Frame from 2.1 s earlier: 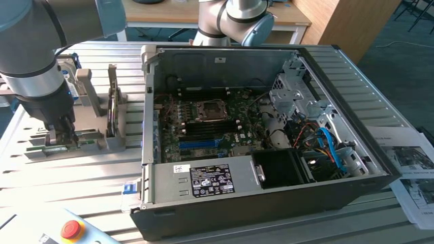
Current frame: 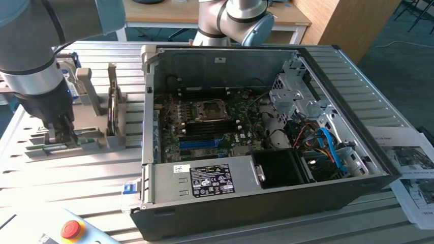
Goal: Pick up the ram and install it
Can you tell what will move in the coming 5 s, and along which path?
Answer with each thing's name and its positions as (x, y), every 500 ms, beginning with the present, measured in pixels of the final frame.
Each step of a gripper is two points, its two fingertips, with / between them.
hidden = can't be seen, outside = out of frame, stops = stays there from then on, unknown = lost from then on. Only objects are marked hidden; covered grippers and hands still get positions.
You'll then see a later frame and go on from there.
green RAM stick: (62, 146) (60, 144) (59, 141) (57, 139) (56, 138) (53, 134) (50, 131) (47, 126) (44, 122) (41, 118) (38, 113)
gripper: (73, 142)/(73, 143) (72, 140)/(72, 141) (70, 138)/(70, 138) (69, 135)/(69, 136) (68, 134)/(68, 134) (66, 130)/(66, 131) (64, 127)/(64, 128) (61, 123)/(61, 123) (59, 119)/(59, 119) (56, 114)/(56, 115) (54, 110)/(53, 111)

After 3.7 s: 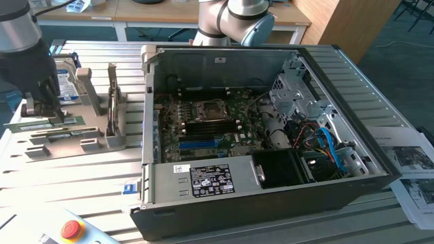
green RAM stick: (45, 124) (42, 120) (39, 116) (36, 111) (33, 107) (30, 102) (26, 97) (22, 91) (19, 85) (16, 80) (16, 79)
gripper: (60, 121)/(60, 122) (58, 117)/(58, 118) (55, 113)/(55, 114) (52, 108)/(52, 109) (49, 103)/(49, 104) (46, 99)/(46, 99) (43, 94)/(43, 94) (40, 89)/(40, 89) (37, 84)/(37, 84) (34, 79)/(34, 80) (32, 75)/(32, 76)

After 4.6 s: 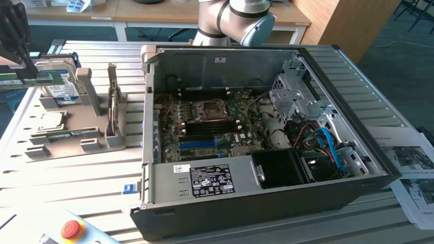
green RAM stick: (16, 79) (16, 78) (16, 77) (16, 76) (20, 75) (27, 75) (33, 75) (40, 75) (47, 74) (54, 74) (61, 74)
gripper: (34, 78)/(34, 79) (32, 74)/(31, 75) (31, 74)/(31, 75) (33, 74)/(33, 75) (37, 73)/(37, 74) (44, 72)/(43, 73) (50, 72)/(50, 73) (57, 72)/(56, 72) (63, 72)/(63, 72) (71, 71)/(70, 72) (78, 71)/(78, 72)

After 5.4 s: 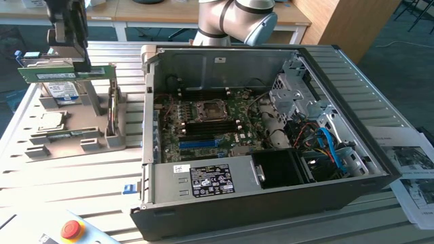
green RAM stick: (67, 74) (74, 73) (81, 73) (89, 73) (95, 73) (102, 72) (108, 72) (112, 72) (113, 72) stops
gripper: (84, 71)/(84, 72) (91, 71)/(91, 71) (98, 70)/(98, 71) (105, 70)/(105, 71) (111, 70)/(111, 70) (117, 69)/(117, 70) (124, 69)/(124, 70) (130, 69)/(130, 69) stops

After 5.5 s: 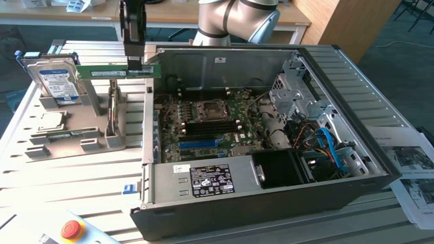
green RAM stick: (119, 72) (127, 72) (143, 72) (164, 71) (174, 71) (185, 71) (195, 71) (204, 71) (207, 72) (210, 73) (213, 75)
gripper: (134, 69)/(134, 69) (143, 69)/(143, 69) (167, 68)/(167, 69) (178, 68)/(179, 68) (190, 67)/(190, 68) (200, 67)/(200, 68) (209, 67)/(210, 68) (220, 67)/(220, 67) (228, 67)/(228, 67) stops

